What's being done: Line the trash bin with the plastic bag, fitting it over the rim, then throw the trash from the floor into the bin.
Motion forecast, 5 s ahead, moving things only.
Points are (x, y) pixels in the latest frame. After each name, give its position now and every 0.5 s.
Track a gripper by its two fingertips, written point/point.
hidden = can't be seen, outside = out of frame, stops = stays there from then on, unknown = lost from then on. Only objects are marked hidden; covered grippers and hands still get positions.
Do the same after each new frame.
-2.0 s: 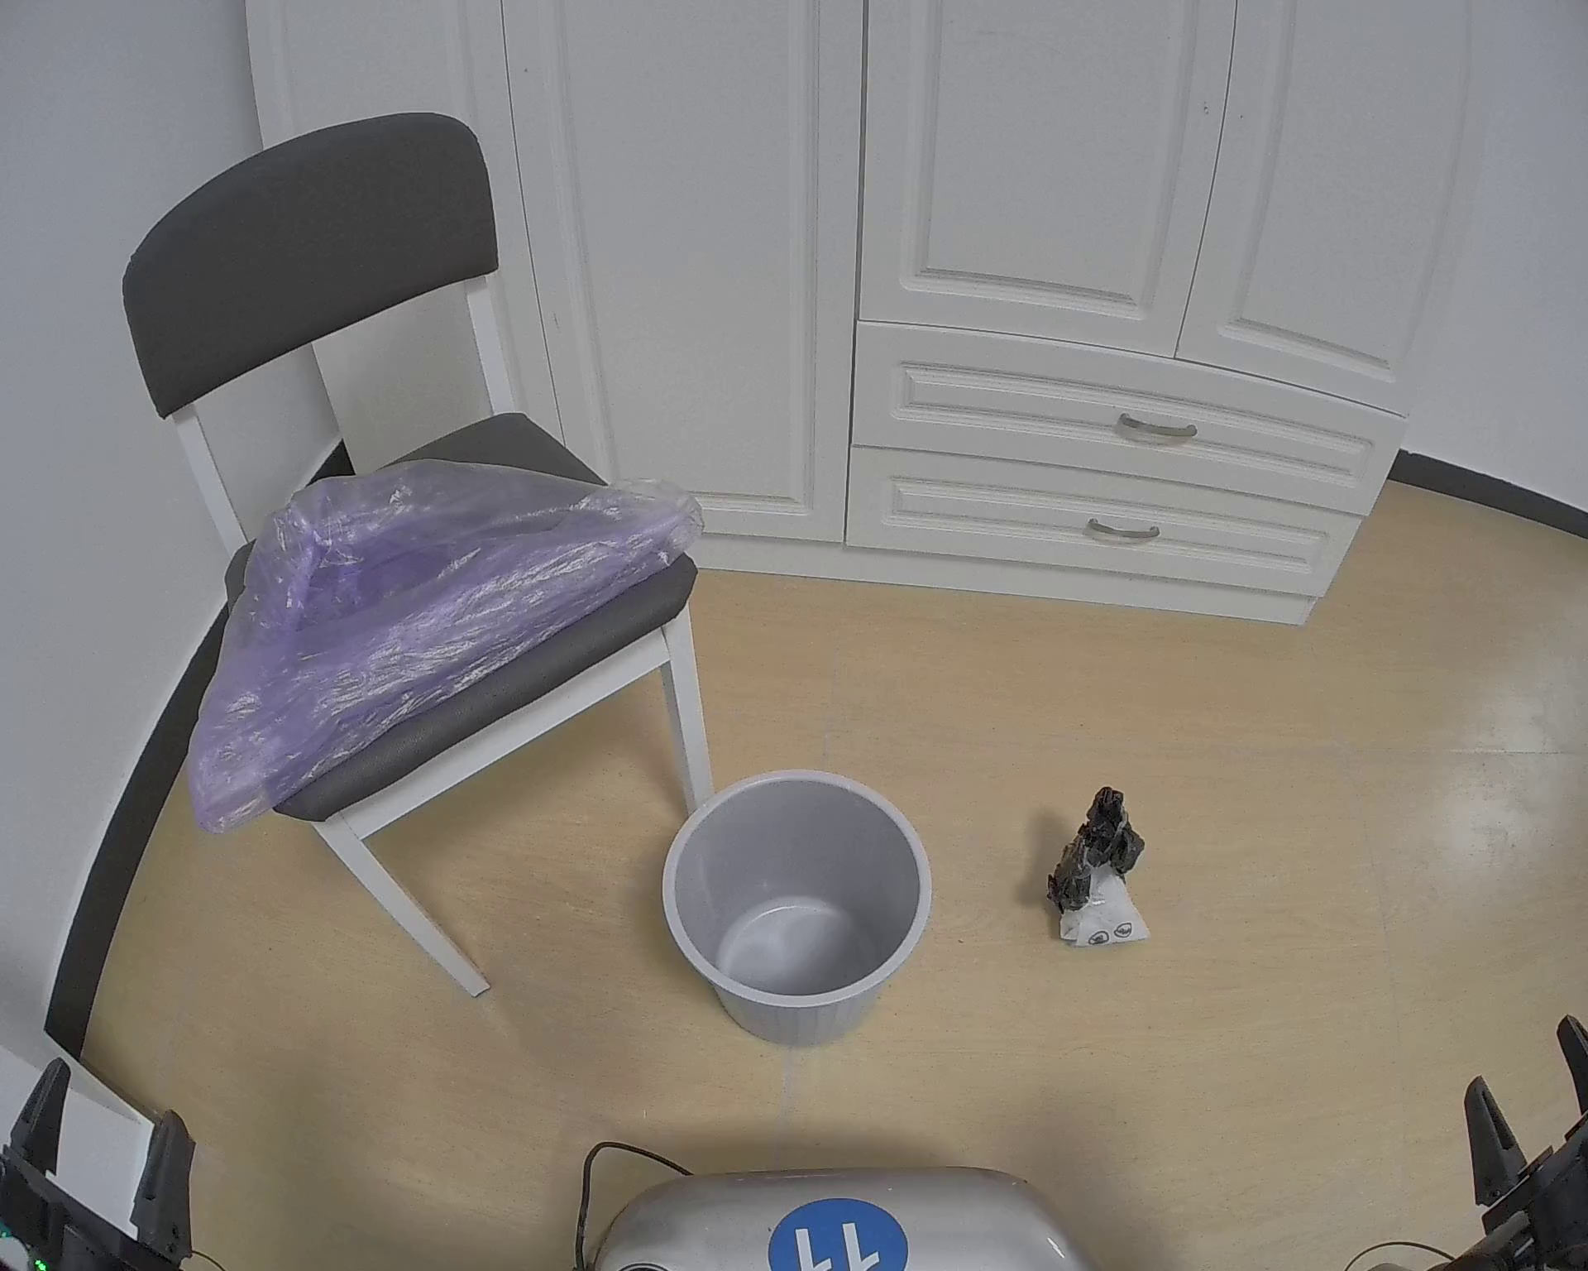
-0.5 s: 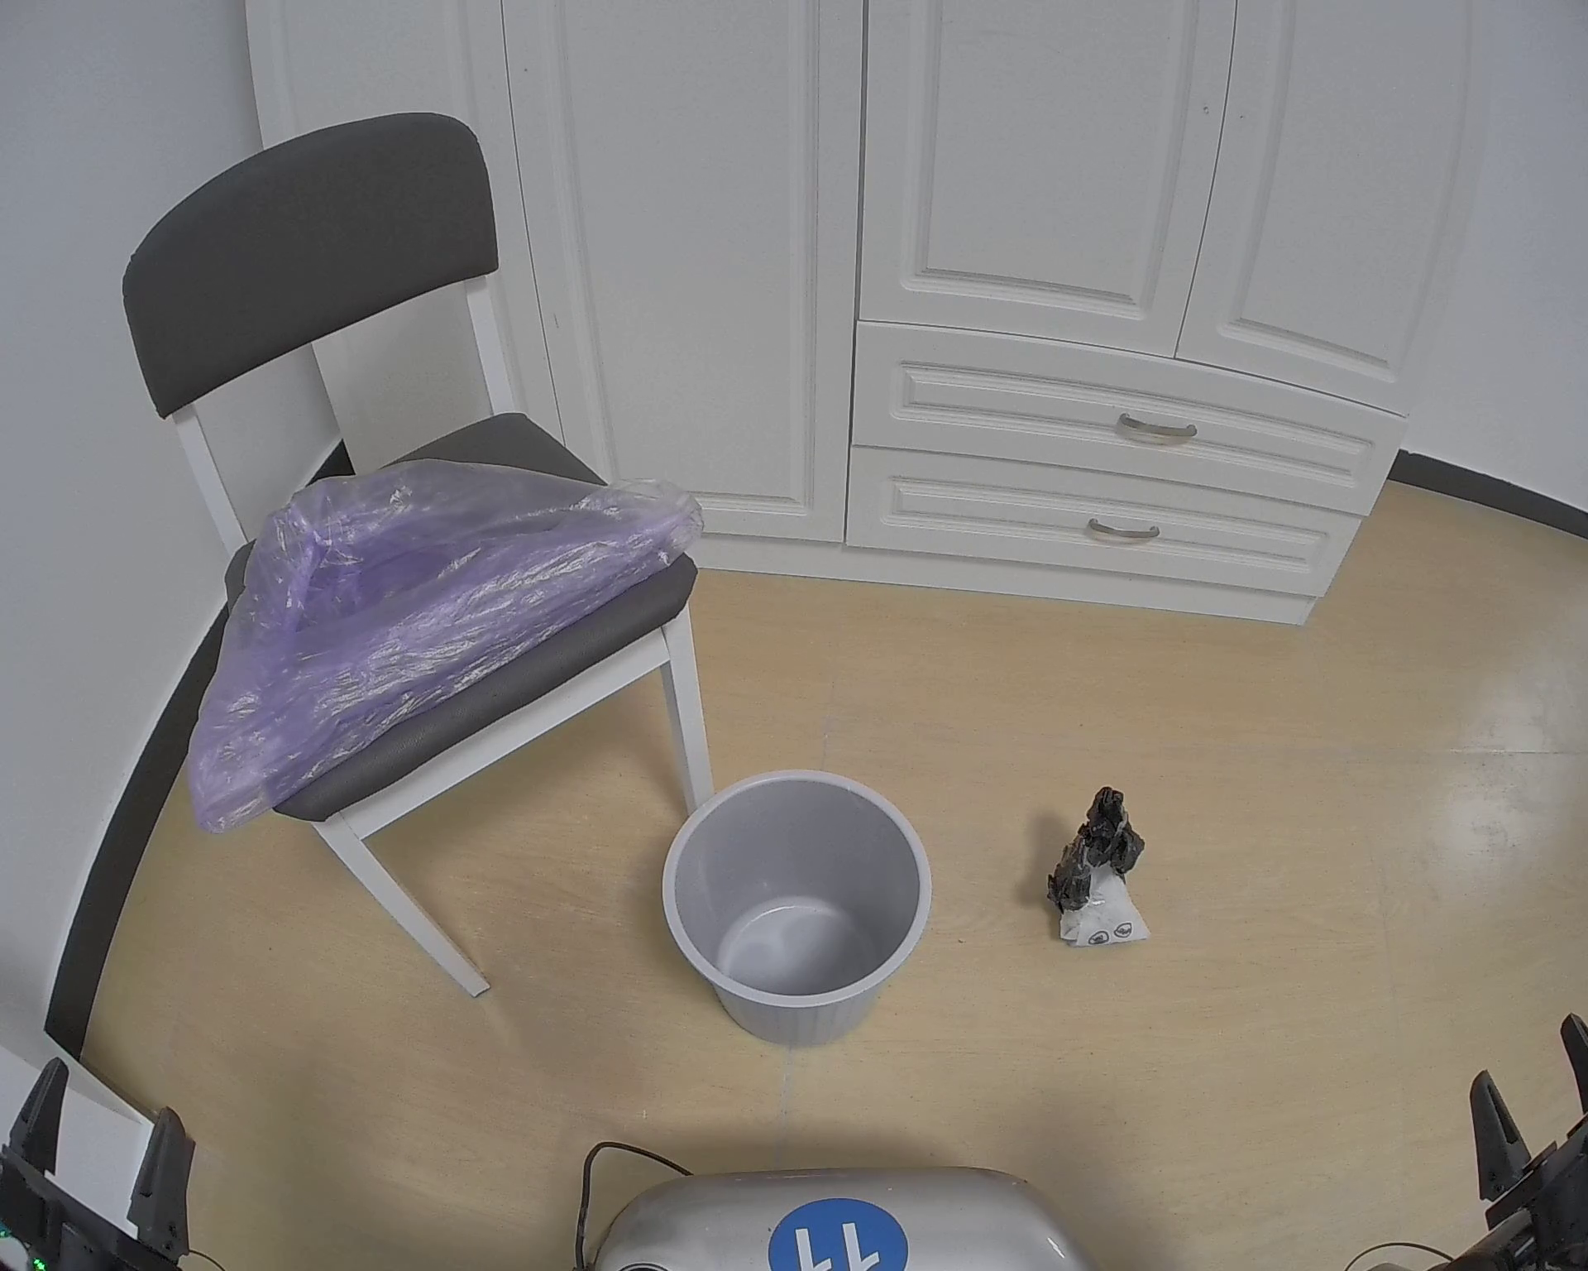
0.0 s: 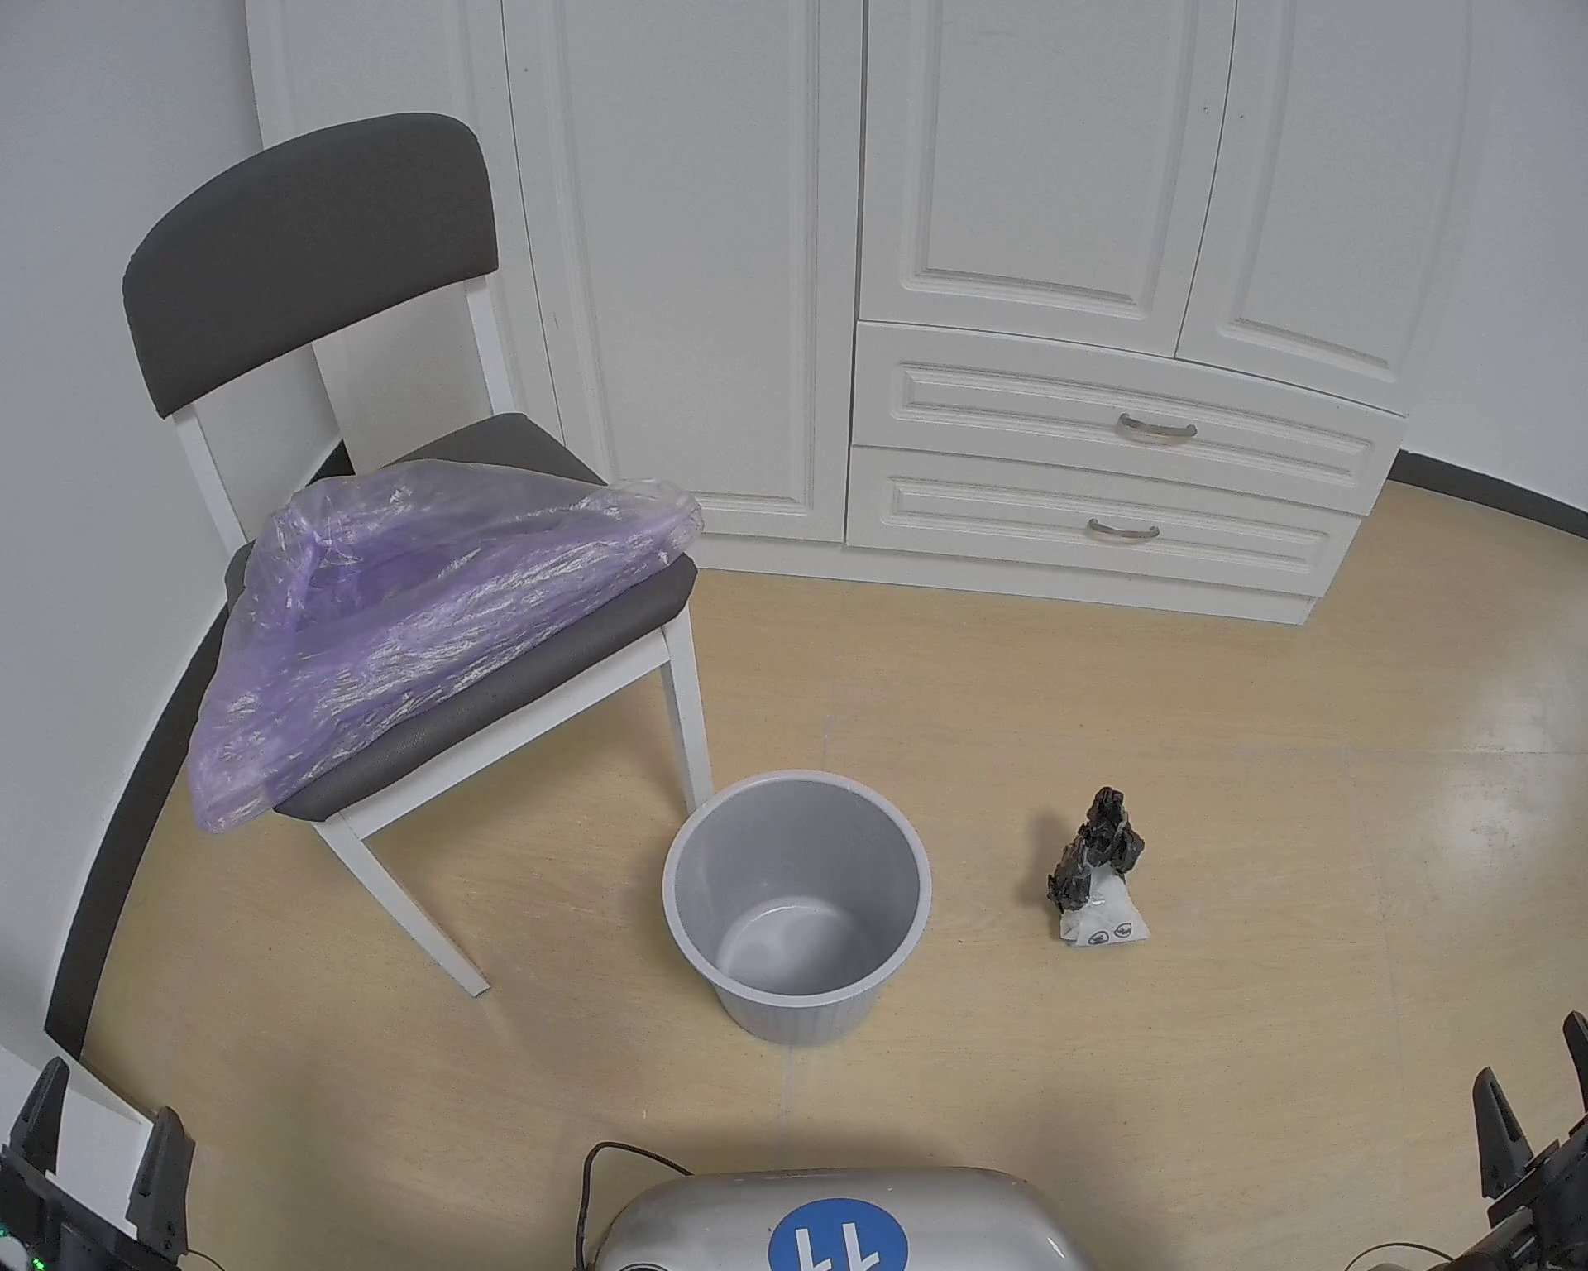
robot's left gripper: (64, 1064)/(168, 1110) (28, 1025)/(147, 1091) (23, 1010)/(129, 1078) outside/(115, 928) (40, 761)/(157, 806) (108, 772)/(202, 813) (113, 759)/(202, 780) (128, 788)/(216, 802) (141, 805)/(228, 819) (141, 800)/(226, 806) (123, 716)/(201, 697)
robot's right gripper: (1485, 1074)/(1568, 1021) (1489, 1070)/(1574, 1009) (1541, 992)/outside (1525, 717)/(1586, 714) (1429, 667)/(1511, 676) (1376, 691)/(1468, 700) (1343, 717)/(1438, 723) (1337, 716)/(1432, 725) (1328, 727)/(1423, 735) (1317, 722)/(1413, 732) (1313, 708)/(1408, 722)

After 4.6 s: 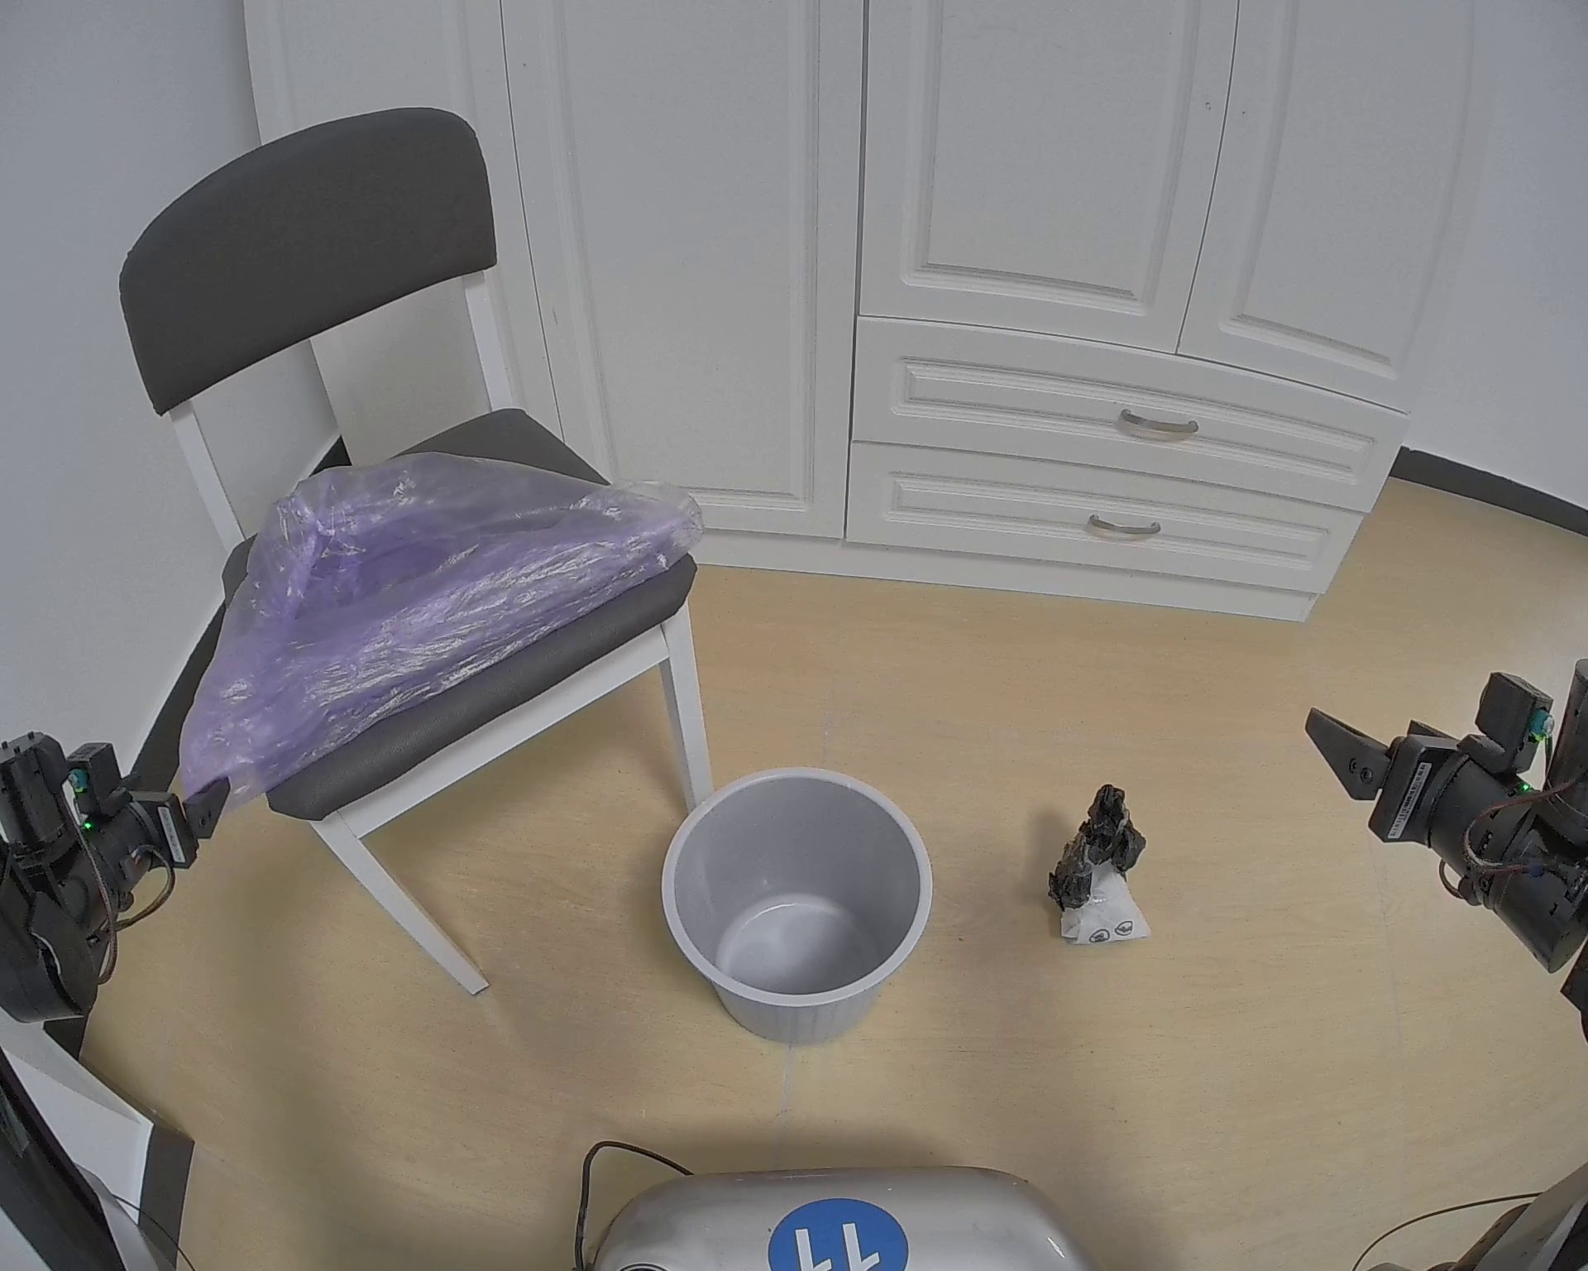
purple plastic bag: (407, 598) (413, 589) (418, 579) (421, 573) (419, 575) (419, 578) (441, 565) (478, 553) (511, 572) (528, 623) (521, 710)
robot's left gripper: (137, 781)/(220, 781) (129, 715)/(205, 694) (149, 712)/(219, 680) (149, 699)/(216, 662) (174, 680)/(182, 676) (170, 678)/(174, 676) (188, 587)/(193, 587) (290, 538)/(296, 538) (377, 541)/(384, 542) (457, 603)/(465, 606) (539, 699)/(548, 706)
robot's right gripper: (1316, 719)/(1412, 730) (1314, 699)/(1408, 715) (1307, 687)/(1400, 706) (1299, 663)/(1389, 689) (1298, 661)/(1387, 687) (1294, 647)/(1388, 665) (1236, 602)/(1354, 569) (1205, 703)/(1332, 642) (1090, 789)/(1224, 722) (1038, 804)/(1173, 746) (984, 828)/(1119, 776)

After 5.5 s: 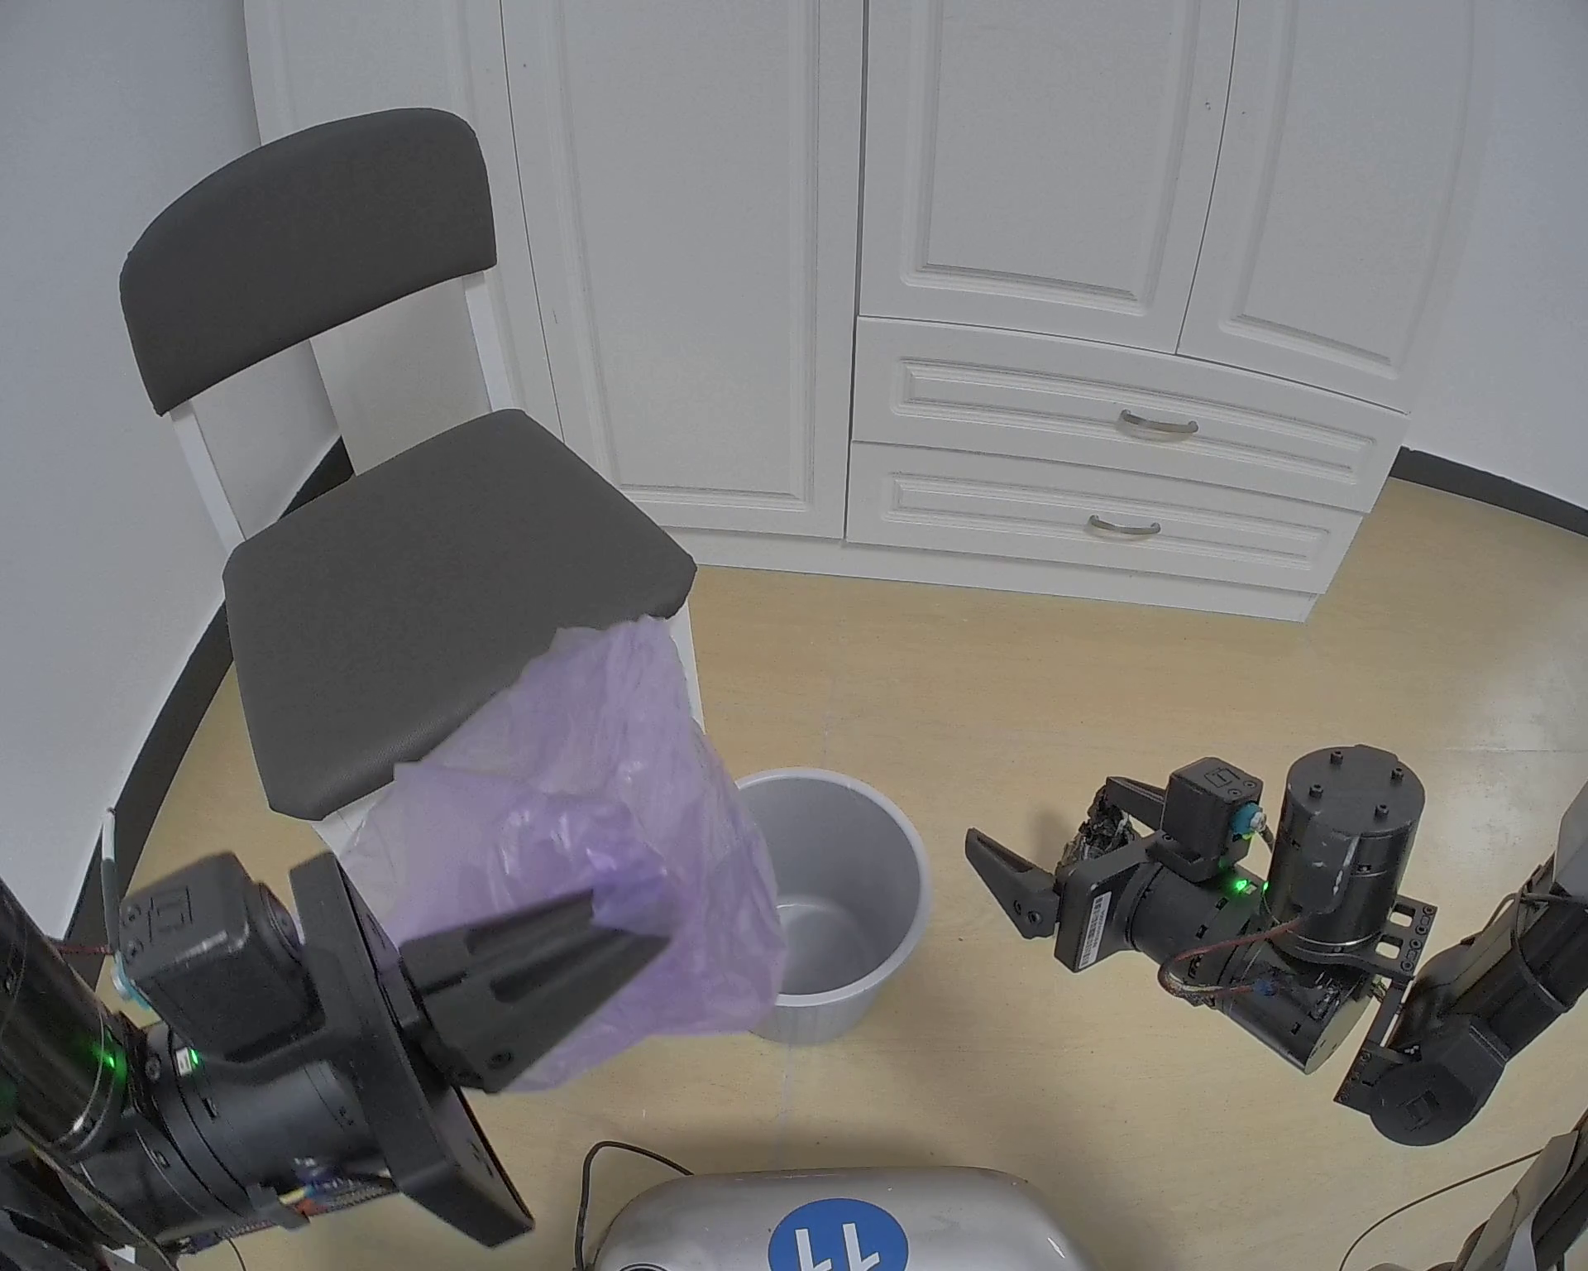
purple plastic bag: (576, 859) (707, 1030) (792, 1057) (742, 976) (668, 883) (633, 853) (598, 825) (586, 803) (587, 798) (606, 799) (669, 797)
robot's left gripper: (651, 891)/(661, 903) (741, 1058)/(751, 1073) (698, 983)/(708, 997) (582, 725)/(591, 733) (571, 665)/(579, 671) (529, 623)/(536, 629) (457, 554)/(462, 559) (412, 509)/(415, 513) (416, 516)/(420, 520) stops
robot's right gripper: (977, 838)/(1110, 787) (940, 895)/(1068, 836) (940, 1056)/(1051, 963) (972, 1081)/(1077, 984) (888, 1032)/(997, 986) (839, 1008)/(943, 990) (825, 1001)/(912, 998) (829, 1043)/(908, 1057) (809, 1037)/(893, 1049) (799, 1027)/(879, 1037) (832, 1031)/(837, 1032)

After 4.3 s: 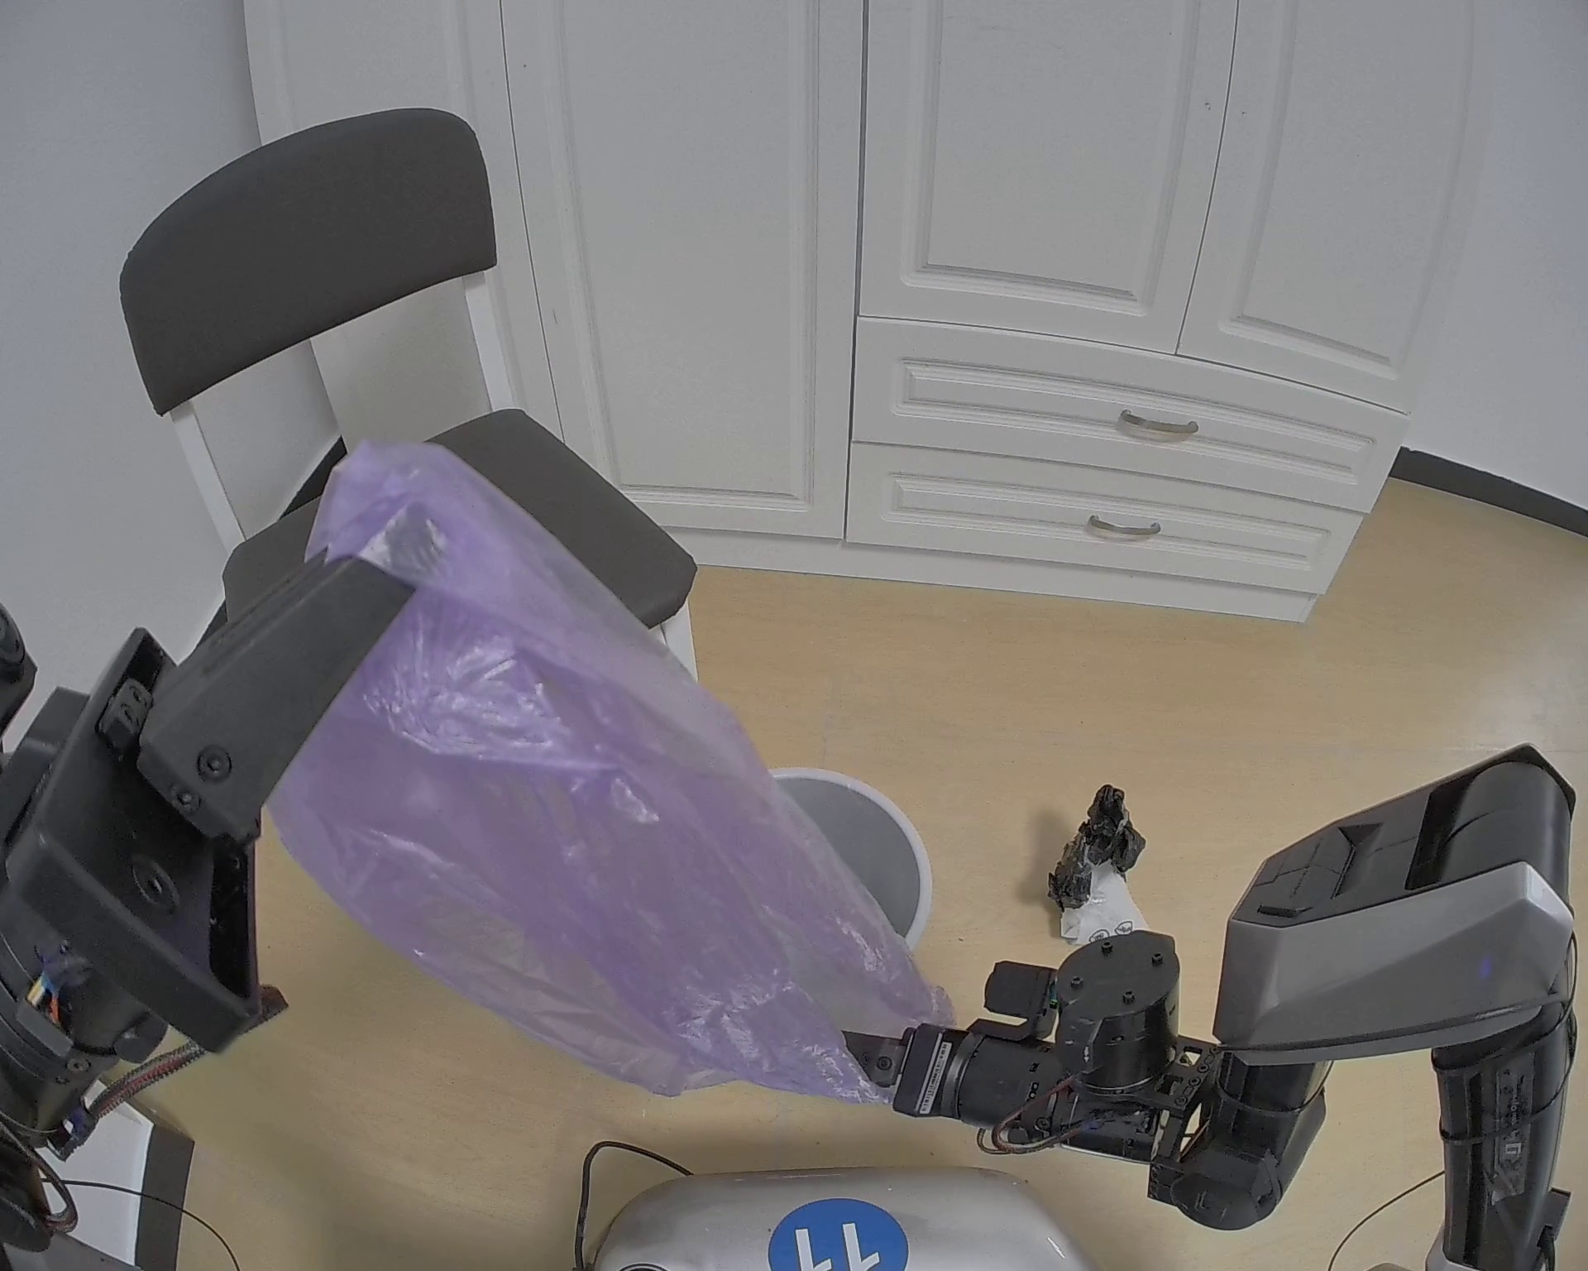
purple plastic bag: (581, 799) (644, 797) (707, 796) (863, 784) (1037, 792) (997, 770) (973, 776) (948, 783) (950, 793) (959, 805) (930, 835)
robot's left gripper: (416, 517)/(420, 521) (419, 520)/(422, 523) (446, 537)/(450, 540) (602, 654)/(611, 658) (700, 784)/(709, 788) (595, 728)/(604, 732) (542, 685)/(550, 687) (522, 669)/(530, 671) (510, 684)/(517, 686) (573, 711)/(582, 714) (663, 696)/(672, 699)
robot's right gripper: (801, 1034)/(887, 1045) (830, 1037)/(836, 1037) (879, 964)/(884, 964) (1082, 741)/(1087, 740) (1239, 606)/(1244, 606) (1325, 660)/(1331, 657) (1355, 771)/(1361, 767) (1354, 774)/(1360, 770) (1343, 796)/(1348, 793) (1298, 718)/(1305, 715) (1150, 761)/(1157, 757)

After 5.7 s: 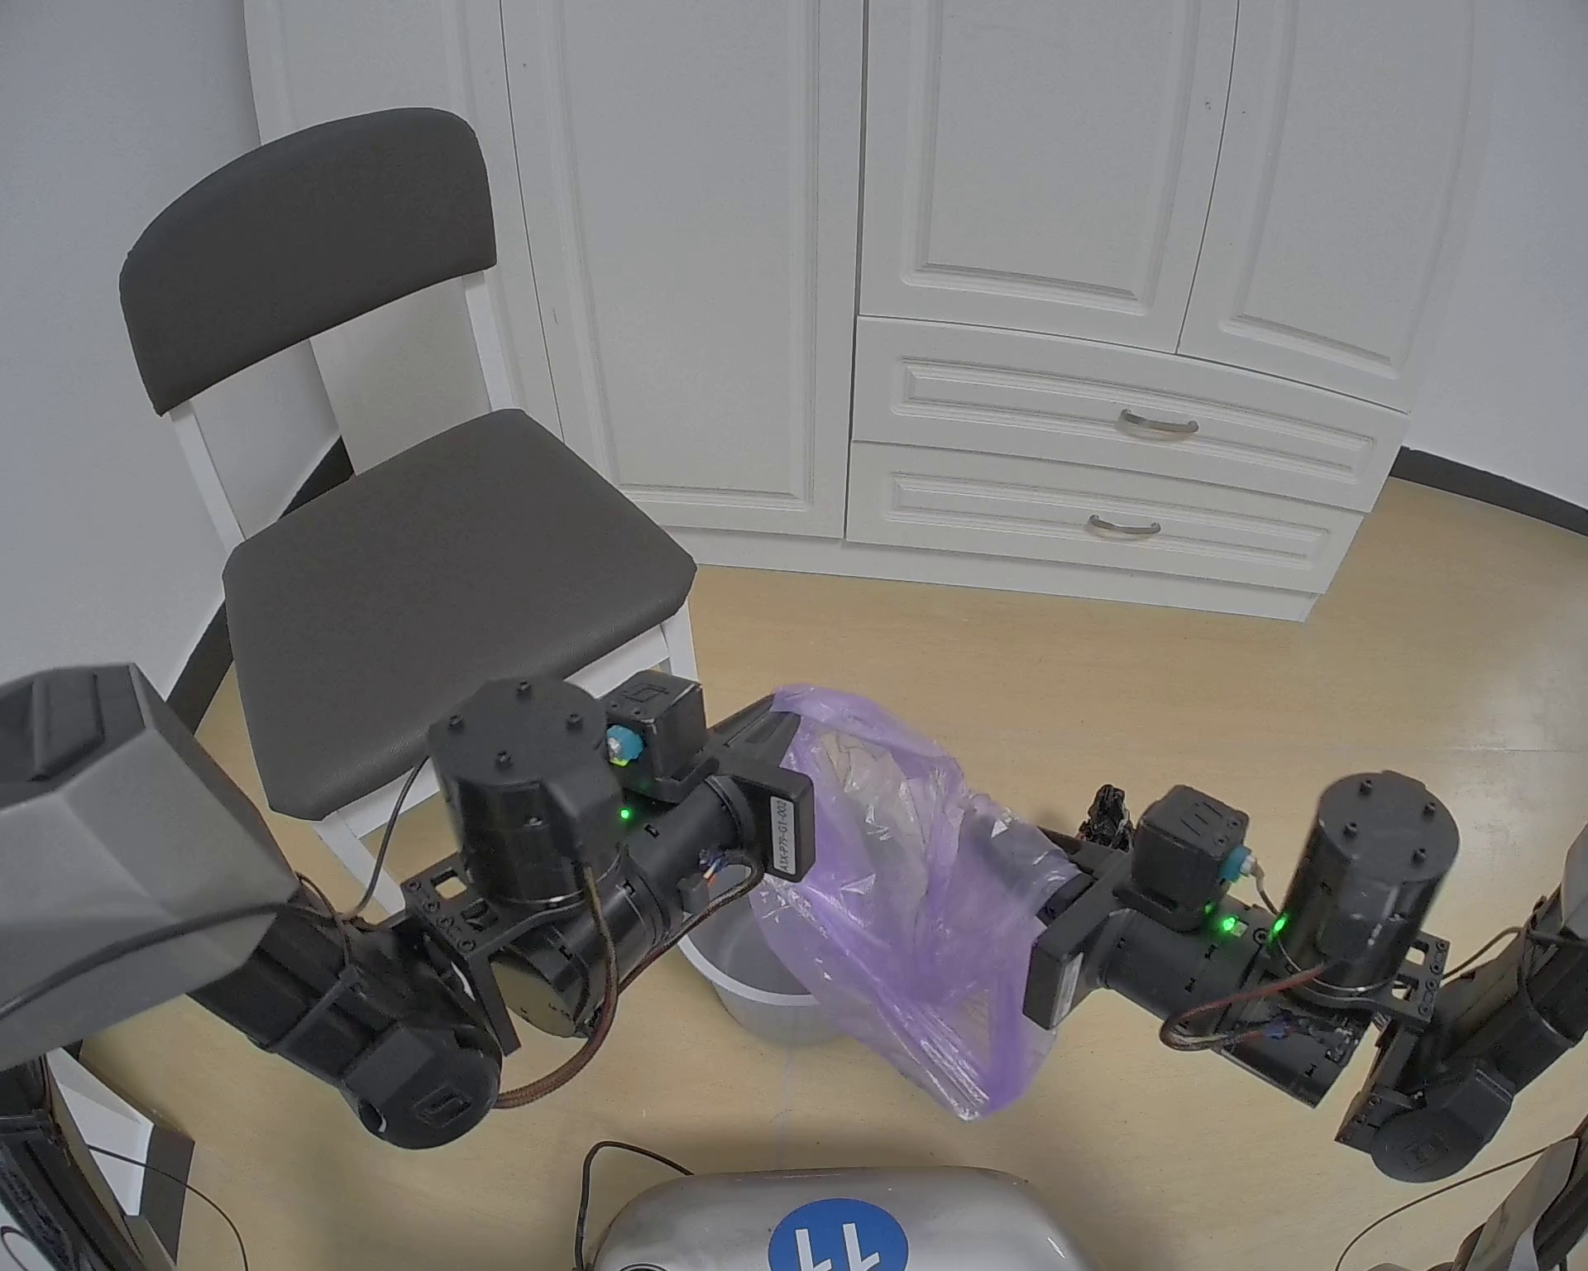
purple plastic bag: (908, 894) (829, 839) (789, 802) (812, 836) (830, 866) (823, 875) (807, 868) (803, 865) (812, 869) stops
robot's left gripper: (780, 702)/(789, 704) (756, 671)/(765, 671) (741, 642)/(749, 640) (755, 676)/(763, 675) (771, 725)/(778, 724) (751, 752)/(757, 751) (717, 770)/(723, 769) (715, 768)/(721, 766) (710, 787)/(717, 786) (629, 823)/(636, 822) (543, 848)/(550, 848)
robot's right gripper: (979, 830)/(986, 825) (890, 674)/(896, 676) (883, 688)/(889, 689) (888, 723)/(894, 725) (893, 760)/(899, 761) (893, 754)/(899, 755) (881, 738)/(885, 740) (843, 761)/(848, 764) (900, 772)/(904, 774) (1046, 769)/(1051, 768) (1093, 814)/(1097, 812)

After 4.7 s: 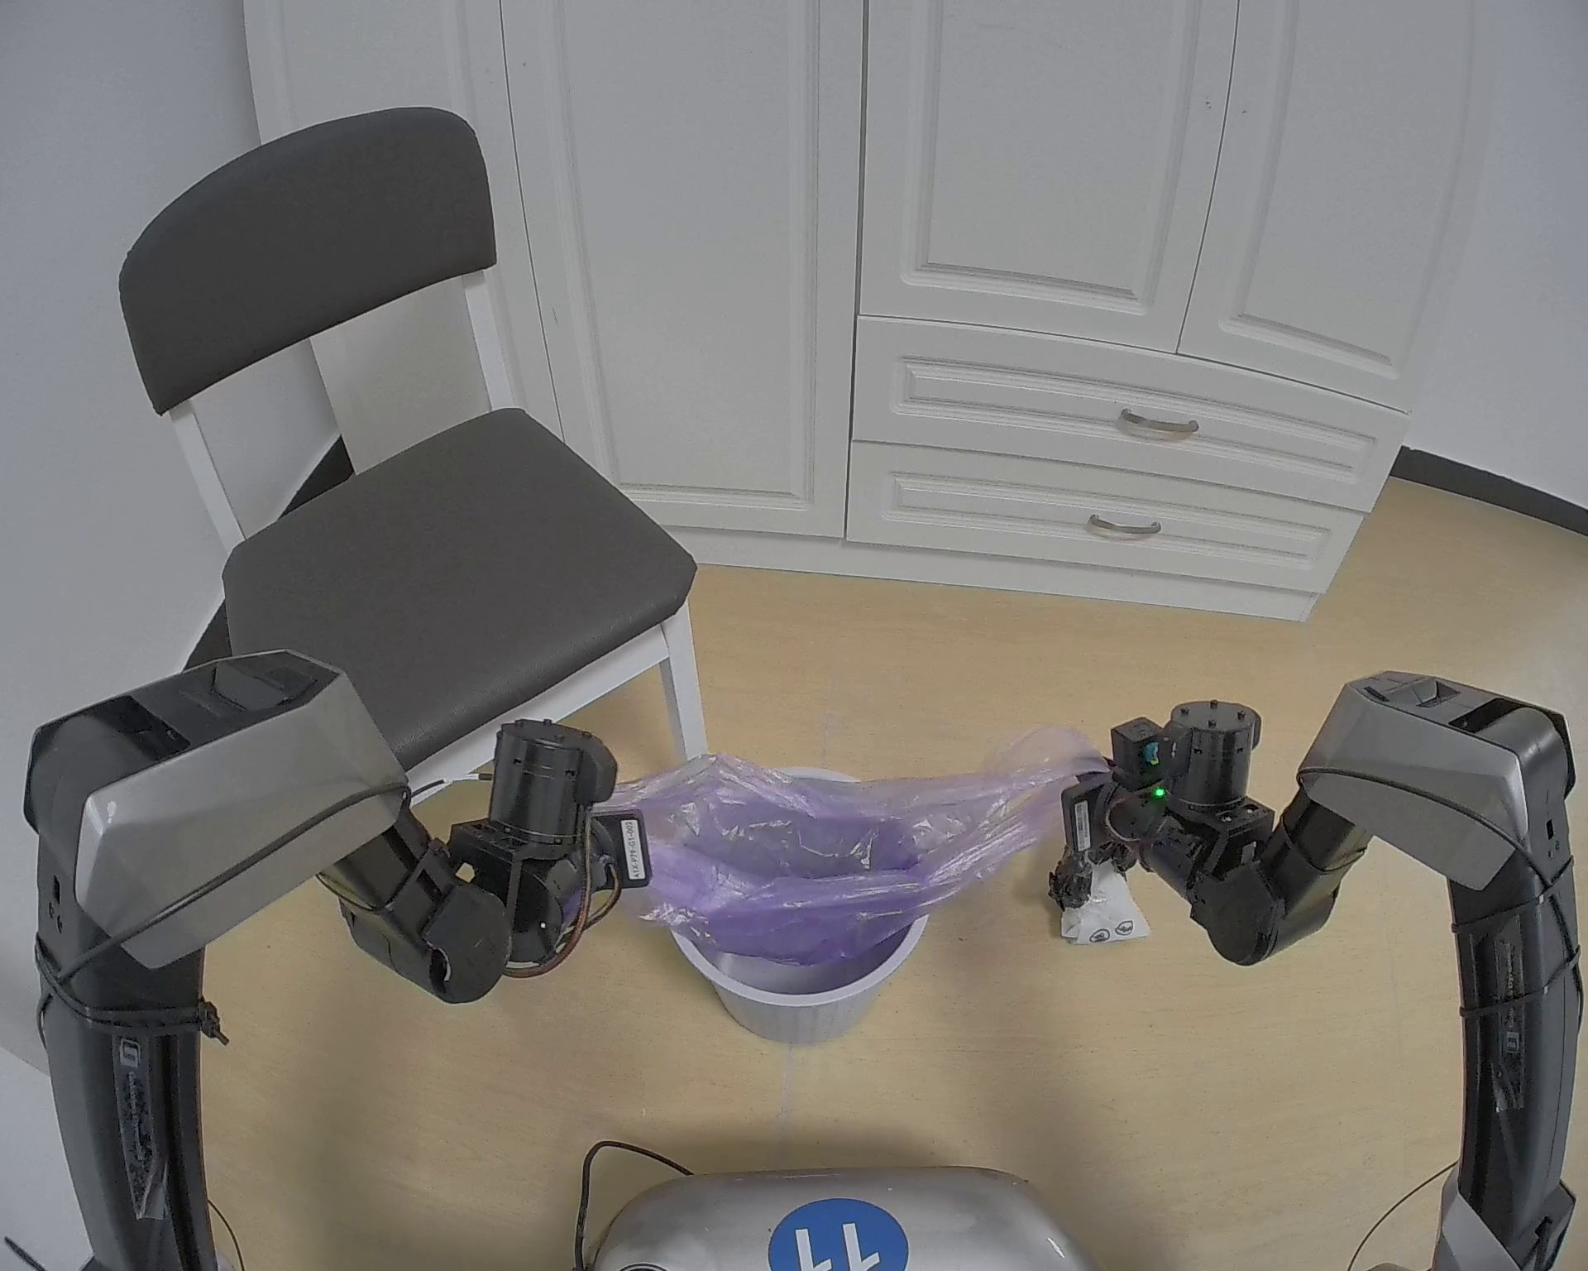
purple plastic bag: (826, 859) (821, 874) (819, 884) (808, 875) (802, 881) (802, 896) (814, 913) (819, 929) stops
robot's left gripper: (590, 823)/(596, 823) (531, 859)/(537, 859) (538, 855)/(545, 855) (595, 810)/(601, 810) (660, 865)/(666, 865) (626, 881)/(632, 881) (561, 961)/(567, 963) (546, 994)/(552, 996) stops
robot's right gripper: (1081, 764)/(1085, 762) (1094, 830)/(1098, 827) (1081, 842)/(1086, 840) (1024, 771)/(1029, 770) (964, 774)/(968, 774) (991, 821)/(996, 820) (1084, 903)/(1088, 899) (1094, 941)/(1098, 938) (1099, 962)/(1102, 957) (1105, 973)/(1109, 969) (1105, 950)/(1108, 946)

